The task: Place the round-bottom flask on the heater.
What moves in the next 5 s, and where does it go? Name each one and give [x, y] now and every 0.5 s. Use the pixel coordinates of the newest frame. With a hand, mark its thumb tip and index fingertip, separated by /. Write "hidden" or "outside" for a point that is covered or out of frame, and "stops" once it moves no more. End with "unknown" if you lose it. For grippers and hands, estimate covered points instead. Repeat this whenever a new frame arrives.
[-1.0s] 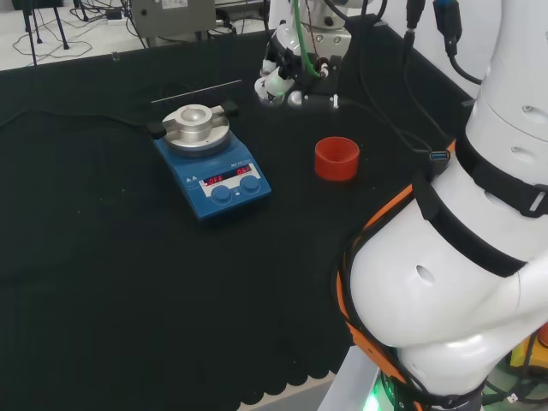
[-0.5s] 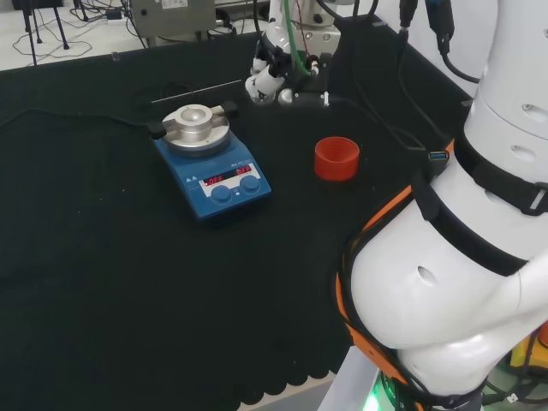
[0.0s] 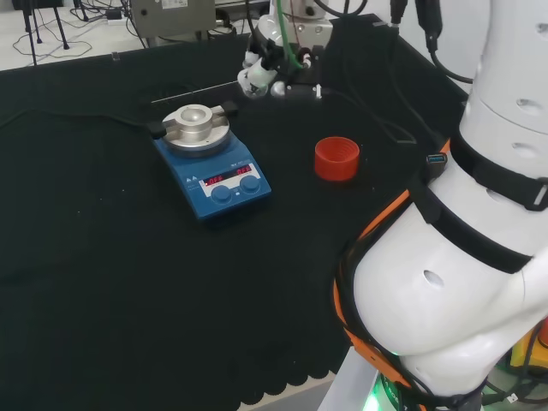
round-bottom glass flask: [254, 85] [211, 87] [200, 92] [196, 95] [197, 96] [196, 100] [194, 103] stops
robot hand: [245, 82]/[248, 66] [202, 84]/[205, 68] [190, 89]/[193, 73] [187, 92]/[189, 76] [189, 92]/[191, 77] [187, 96]/[189, 80] [186, 99]/[188, 84] [186, 102]/[188, 87] [187, 102]/[190, 86] [188, 101]/[191, 79] [190, 100]/[193, 69]

